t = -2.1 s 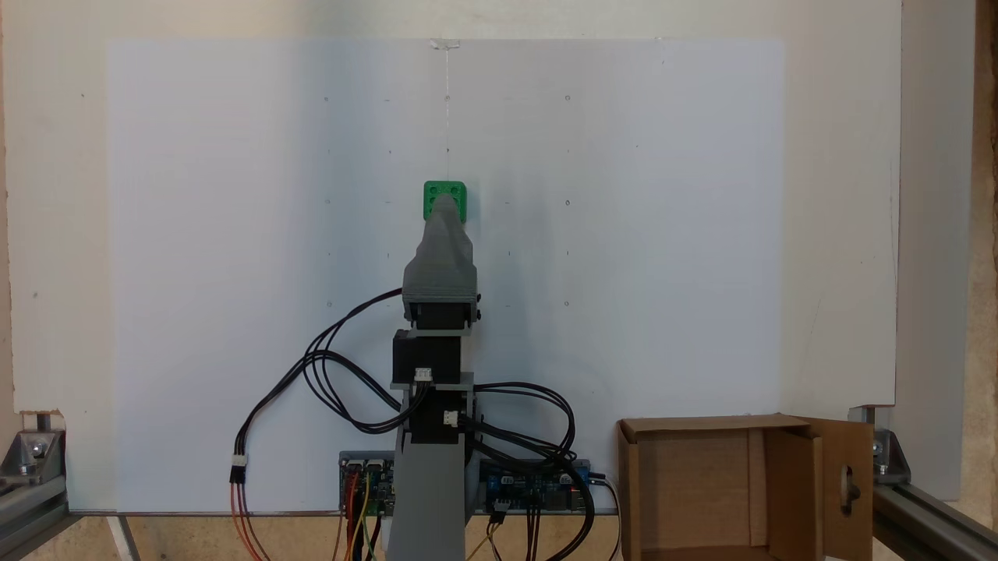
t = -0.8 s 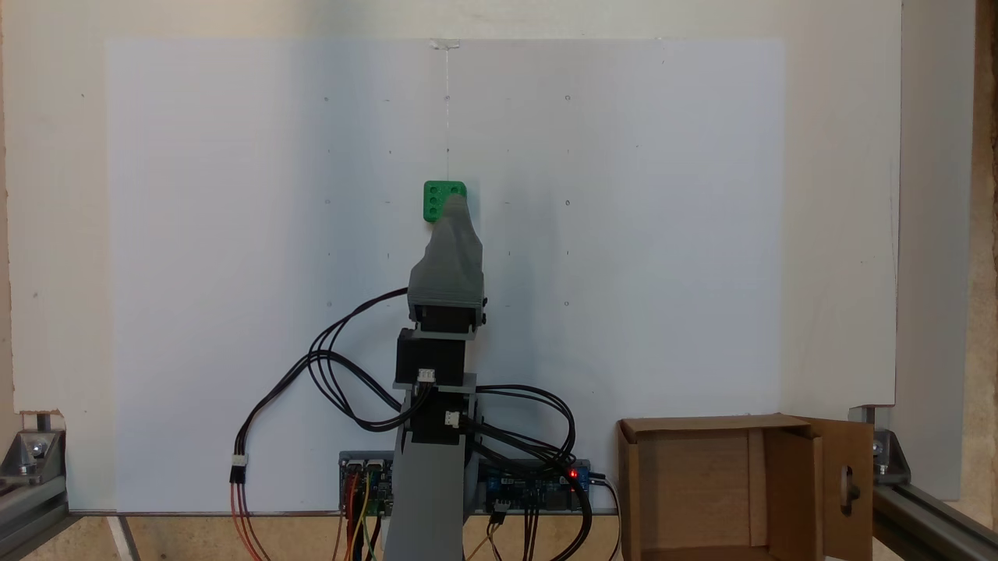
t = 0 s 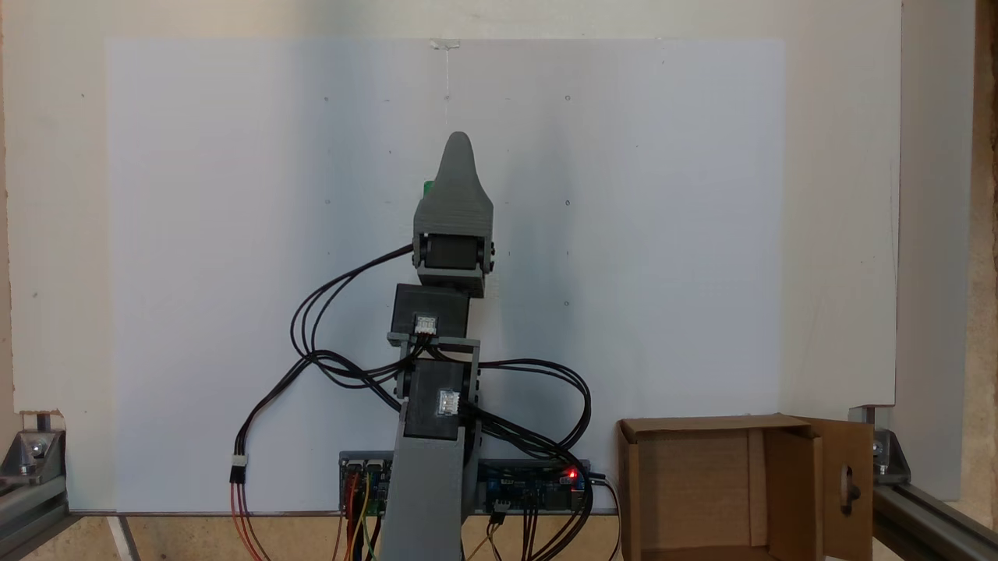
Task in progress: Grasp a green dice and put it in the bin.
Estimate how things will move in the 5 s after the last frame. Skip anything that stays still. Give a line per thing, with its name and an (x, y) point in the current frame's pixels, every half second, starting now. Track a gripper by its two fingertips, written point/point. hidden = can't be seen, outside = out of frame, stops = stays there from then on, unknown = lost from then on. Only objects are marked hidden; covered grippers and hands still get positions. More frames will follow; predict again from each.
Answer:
gripper: (455, 135)/(458, 162) (430, 158)/(430, 212) (441, 176)/(435, 243) (443, 146)/(437, 214) (443, 146)/(436, 214) (445, 156)/(439, 221) (446, 162)/(440, 226) (449, 157)/(441, 220) (452, 150)/(443, 212) stops

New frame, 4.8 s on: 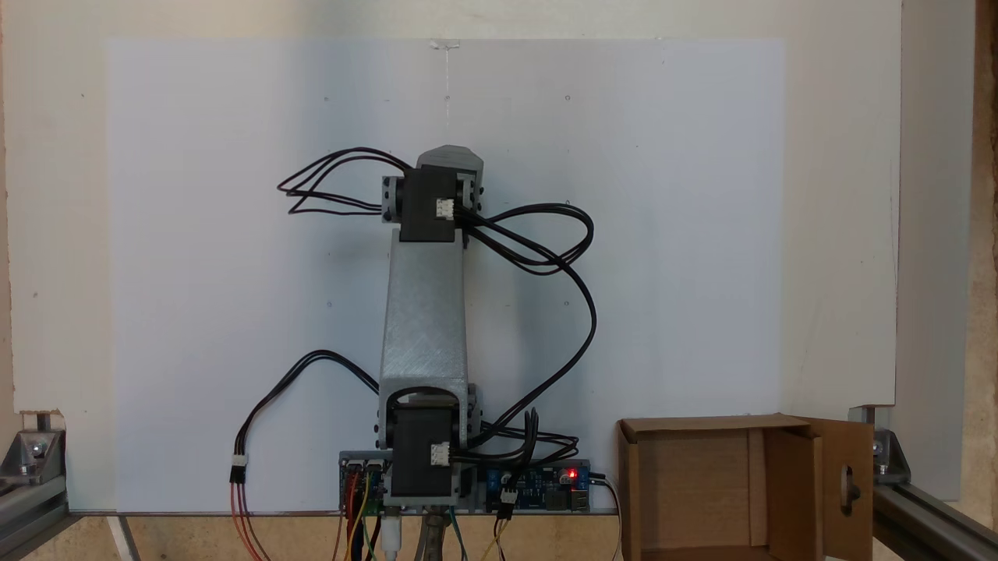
gripper: (454, 157)/(446, 215) (455, 158)/(446, 216) (456, 163)/(447, 219) (456, 162)/(448, 217) (454, 162)/(446, 217) (452, 168)/(446, 216) (448, 186)/(444, 215) (454, 189)/(449, 220) (566, 184)/(548, 215) (732, 414)/(696, 423) (755, 509)/(721, 511)

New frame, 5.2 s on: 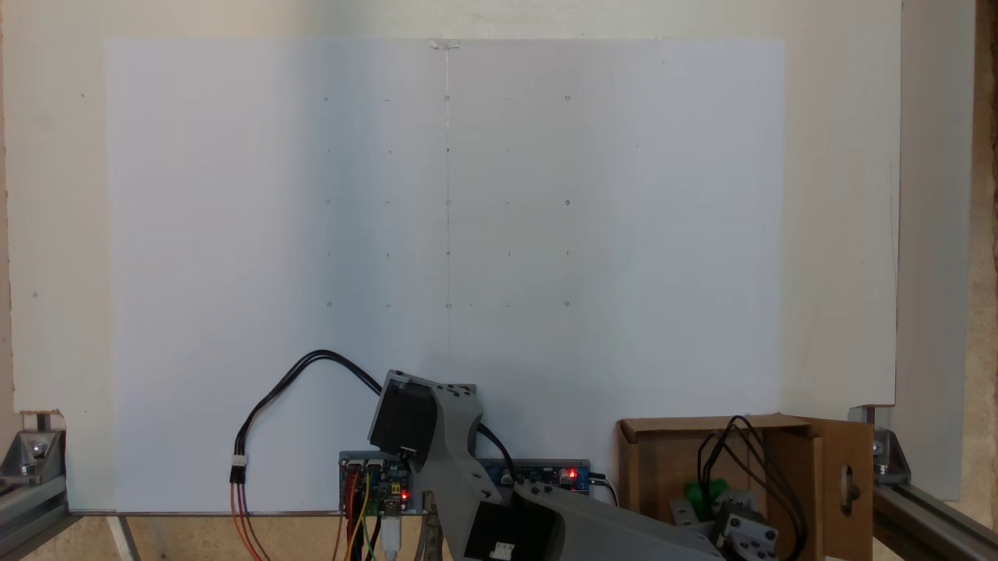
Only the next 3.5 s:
green dice: (708, 502) (739, 491) stops
gripper: (751, 505)/(716, 508) (850, 501)/(779, 505) (825, 216)/(750, 250) (410, 123)/(419, 180) (434, 121)/(438, 162) (459, 131)/(461, 143) (452, 188)/(457, 178) (420, 215)/(426, 199)

